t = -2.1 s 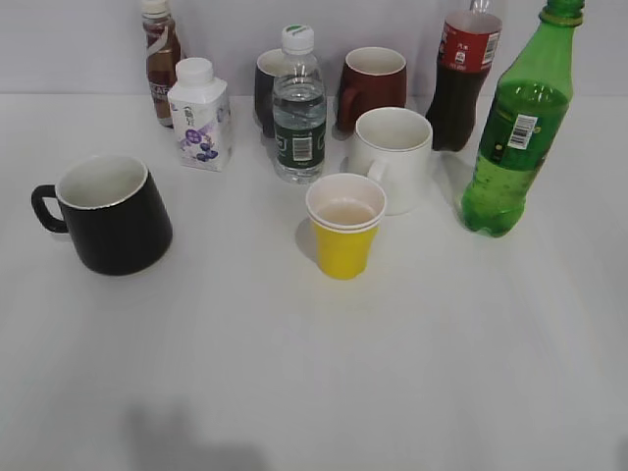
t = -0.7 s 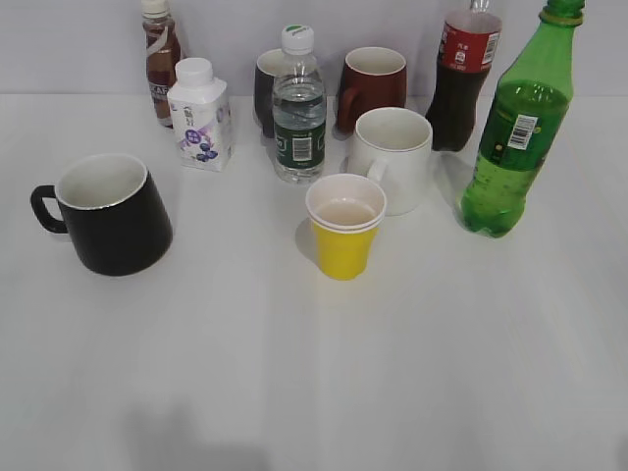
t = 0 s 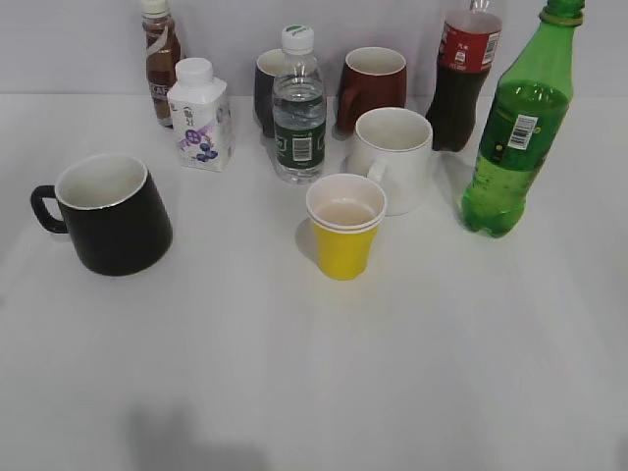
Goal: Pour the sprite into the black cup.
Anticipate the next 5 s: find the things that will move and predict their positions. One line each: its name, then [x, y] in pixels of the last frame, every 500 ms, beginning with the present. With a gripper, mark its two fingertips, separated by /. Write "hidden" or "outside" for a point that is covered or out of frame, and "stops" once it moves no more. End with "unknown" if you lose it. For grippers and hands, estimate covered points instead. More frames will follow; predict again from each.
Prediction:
black mug with white interior: [109, 214] [109, 214] [109, 214] [109, 214] [110, 223] [98, 199] [86, 175] [87, 176] [88, 177] [92, 180] [104, 194]
robot's left gripper: outside outside/[12, 195] [20, 216]/[52, 222] [32, 199]/[63, 205] [65, 197]/[70, 198] [38, 141]/[42, 142] [39, 135]/[43, 136] [41, 135]/[45, 136] [42, 135]/[45, 136] [48, 138]/[52, 139] [48, 143]/[52, 144]
robot's right gripper: outside outside outside outside outside outside outside outside [568, 215]/[619, 213] [510, 187]/[573, 172] [489, 131]/[523, 124]

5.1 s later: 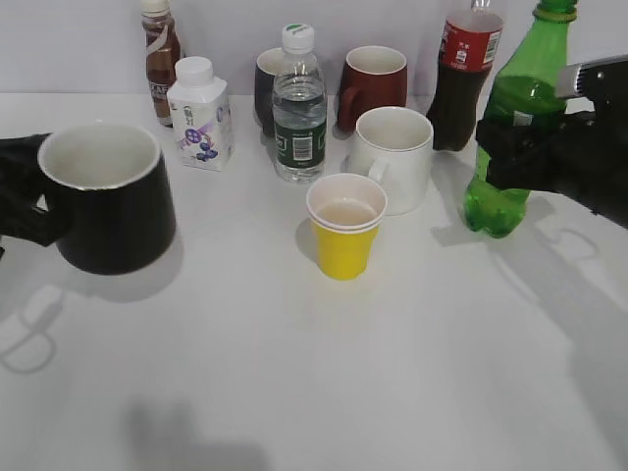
black mug with white interior: [107, 198] [182, 211] [197, 216] [213, 221] [225, 228] [234, 238] [242, 247] [241, 249] [241, 251] [243, 241] [190, 190]
green Sprite bottle: [518, 122] [489, 52] [453, 74] [416, 96] [399, 104] [402, 96] [404, 88] [404, 86] [404, 85] [403, 92] [459, 77]
robot's left gripper: [63, 145]/[67, 147] [145, 153]/[149, 155] [188, 158]/[191, 161] [188, 159]/[192, 162] [205, 170]/[208, 173] [198, 163]/[201, 166] [211, 177]/[214, 180] [210, 179]/[213, 182] [209, 180]/[212, 183] [214, 171]/[217, 174] [196, 133]/[200, 135]
robot's right gripper: [486, 131]/[520, 123] [454, 91]/[488, 56] [386, 114]/[399, 65] [381, 140]/[382, 91] [383, 122]/[379, 72] [386, 117]/[379, 67] [400, 113]/[387, 65] [400, 109]/[386, 62] [398, 109]/[384, 62] [384, 114]/[376, 64] [365, 126]/[382, 81]

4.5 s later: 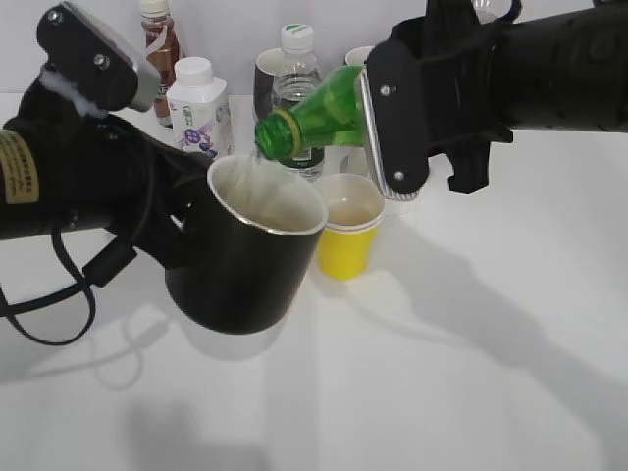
black mug with white interior: [245, 243] [192, 192] [139, 141] [116, 182] [118, 197] stops
green Sprite bottle: [400, 92] [456, 78] [512, 64] [516, 99] [516, 104] [535, 97] [550, 108] [534, 130] [528, 135] stops
robot's left gripper: [213, 173]/[217, 176] [197, 134]/[200, 136] [87, 112]/[90, 113] [49, 176]/[53, 176] [66, 177]/[85, 179] [42, 192]/[66, 195] [5, 186]/[37, 189] outside/[25, 148] outside outside outside
robot's right gripper: [384, 113]/[376, 63] [365, 127]/[381, 80] [475, 80]/[515, 67] [479, 117]/[517, 107] [479, 115]/[517, 105] [475, 114]/[513, 107] [526, 105]/[565, 103] [503, 143]/[550, 136] outside outside outside

